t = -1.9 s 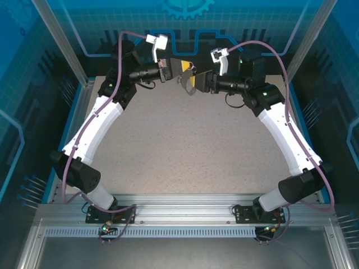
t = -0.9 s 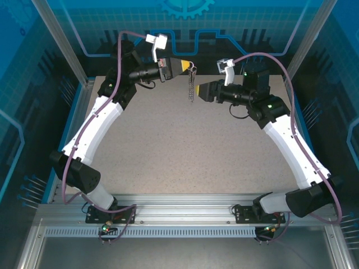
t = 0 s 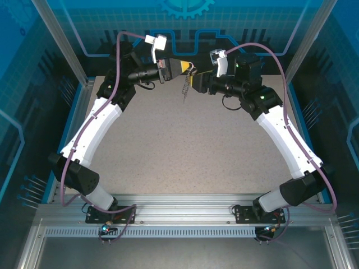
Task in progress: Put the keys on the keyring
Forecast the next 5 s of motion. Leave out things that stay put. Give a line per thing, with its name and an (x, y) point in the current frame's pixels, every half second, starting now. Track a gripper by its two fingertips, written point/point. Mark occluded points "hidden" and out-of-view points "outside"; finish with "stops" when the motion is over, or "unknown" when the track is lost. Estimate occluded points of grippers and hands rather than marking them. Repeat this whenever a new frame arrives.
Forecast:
robot's right gripper: (190, 79)/(197, 77) (194, 79)/(194, 79) (191, 83)/(191, 83) (184, 90)/(184, 90) (199, 89)/(203, 88) (203, 73)/(208, 71) (192, 74)/(197, 71) (192, 72)/(192, 72) (186, 75)/(191, 72) (213, 57)/(218, 56) (196, 61)/(200, 60)

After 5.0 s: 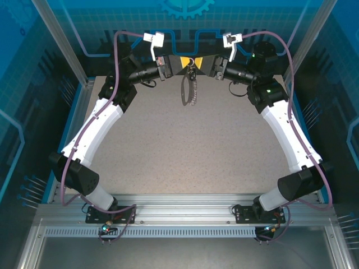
metal key holder with rings: (189, 88) (190, 83) (190, 82) (189, 81) (189, 85) (190, 89) (190, 93) (190, 96) (191, 95) (189, 100) (187, 96)
key with black tag: (192, 73) (190, 73) (192, 75) (195, 77) (193, 81) (191, 85) stops
robot's left gripper: (188, 60)/(188, 60) (188, 60)/(188, 60) (188, 59)/(189, 60) (181, 64)/(184, 65) (182, 70)/(184, 71) (187, 74)/(190, 76) (188, 76)/(190, 77) (188, 75)/(190, 77) (186, 74)/(189, 76) (184, 72)/(187, 74) (188, 74)/(190, 76)
robot's right gripper: (196, 61)/(200, 60) (191, 60)/(194, 59) (192, 59)/(192, 59) (197, 63)/(197, 63) (196, 74)/(196, 74) (192, 76)/(192, 76) (192, 74)/(192, 74) stops

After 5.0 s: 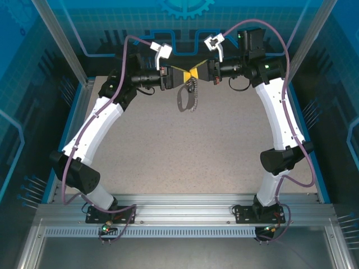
metal key holder with rings: (187, 96) (190, 95) (191, 91) (192, 86) (190, 83) (189, 84) (193, 84) (194, 90) (193, 92) stops
key with black tag: (191, 85) (191, 84) (192, 80) (194, 76) (195, 72) stops
robot's left gripper: (188, 74)/(190, 76) (190, 75)/(190, 75) (192, 68)/(192, 68) (192, 63)/(192, 63) (192, 63)/(192, 63) (192, 63)/(192, 63) (192, 63)/(192, 63) (194, 64)/(194, 64) (193, 67)/(193, 67) (192, 71)/(192, 71) (190, 72)/(190, 72)
robot's right gripper: (191, 73)/(191, 73) (191, 72)/(191, 72) (202, 70)/(206, 68) (193, 88)/(202, 85) (192, 79)/(202, 74) (194, 75)/(197, 73) (197, 76)/(198, 76) (199, 79)/(199, 79) (201, 76)/(201, 76) (198, 75)/(198, 75) (196, 76)/(196, 76)

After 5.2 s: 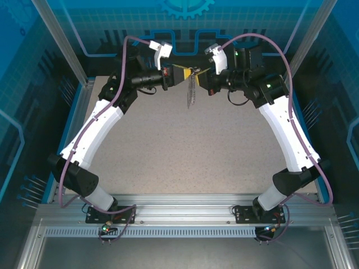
metal key holder with rings: (191, 91) (190, 90) (190, 90) (191, 91) (192, 94) (191, 97) (190, 101) (182, 102) (176, 108) (174, 123) (174, 128)
key with black tag: (197, 73) (196, 77) (195, 78) (196, 74) (197, 75) (196, 80) (194, 86) (187, 95) (181, 107) (180, 136) (182, 143)
robot's left gripper: (190, 71)/(190, 71) (189, 72)/(189, 72) (189, 71)/(189, 71) (190, 71)/(190, 72) (189, 72)/(189, 72) (186, 81)/(191, 83) (166, 76)/(174, 77) (158, 77)/(167, 76) (152, 78)/(161, 77) (152, 83)/(161, 80) (152, 88)/(160, 85)
robot's right gripper: (197, 78)/(197, 78) (194, 82)/(194, 82) (193, 85)/(193, 85) (197, 76)/(197, 76) (195, 76)/(195, 76) (195, 79)/(195, 79) (195, 91)/(195, 91) (186, 95)/(186, 95) (177, 108)/(177, 108) (179, 138)/(179, 138) (178, 147)/(181, 146)

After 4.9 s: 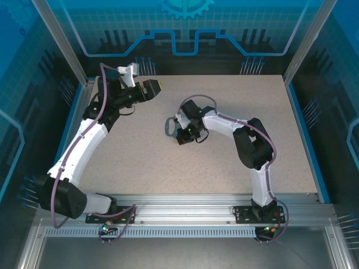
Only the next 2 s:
robot's left gripper: (152, 87)/(161, 84) (145, 89)/(159, 86) (120, 101)/(140, 99) (111, 131)/(131, 129) (116, 129)/(134, 128)
robot's right gripper: (179, 143)/(179, 143) (180, 140)/(195, 134) (223, 113)/(242, 114) (246, 125)/(267, 128) (238, 127)/(257, 127)

